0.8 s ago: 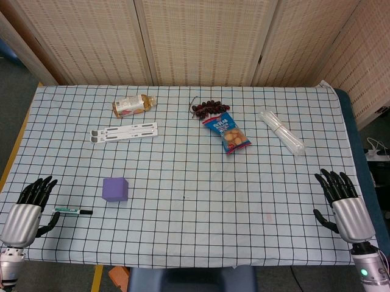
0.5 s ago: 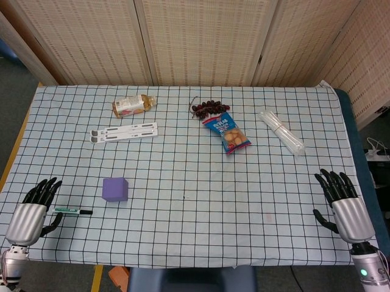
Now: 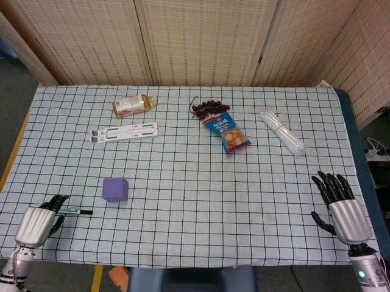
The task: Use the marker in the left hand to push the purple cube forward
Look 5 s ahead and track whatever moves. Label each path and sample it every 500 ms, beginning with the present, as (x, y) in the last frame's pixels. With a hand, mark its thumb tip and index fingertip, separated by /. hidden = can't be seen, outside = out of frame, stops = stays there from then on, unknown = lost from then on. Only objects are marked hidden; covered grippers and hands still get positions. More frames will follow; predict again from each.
green and white marker with black cap: (73, 211) (73, 211) (72, 212) (72, 212) (70, 209) (71, 197) (79, 191) (89, 190) (104, 187) (120, 185) (135, 182)
purple cube: (115, 189) (115, 189) (115, 189) (115, 189) (115, 189) (115, 189) (115, 189) (120, 188) (134, 187) (149, 184) (163, 180)
left robot hand: (63, 216)/(68, 196) (69, 219)/(76, 202) (69, 217)/(74, 203) (69, 215)/(73, 204) (67, 212)/(70, 201) (68, 201)/(71, 190) (76, 195)/(80, 183) (87, 193)/(91, 182) (102, 191)/(106, 179) (118, 189)/(123, 177) (132, 185)/(139, 175)
right robot hand: (313, 212)/(313, 176) (311, 215)/(310, 179) (310, 217)/(308, 180) (309, 218)/(307, 181) (309, 218)/(307, 181) (310, 217)/(309, 181) (312, 216)/(311, 180) (313, 215)/(311, 179) (314, 215)/(314, 179) (318, 216)/(319, 179) (325, 216)/(327, 178)

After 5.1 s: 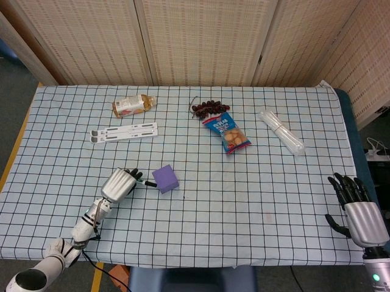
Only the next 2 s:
green and white marker with black cap: (138, 181) (151, 176) (161, 172) (166, 171) (150, 175)
purple cube: (166, 179) (175, 172) (182, 167) (185, 165) (186, 164)
left robot hand: (135, 184)/(142, 174) (148, 180)/(155, 169) (158, 175)/(166, 164) (164, 174)/(171, 163) (146, 179)/(153, 169)
right robot hand: (326, 215)/(328, 177) (333, 212)/(336, 174) (339, 209)/(345, 172) (342, 209)/(350, 171) (334, 212)/(339, 174)

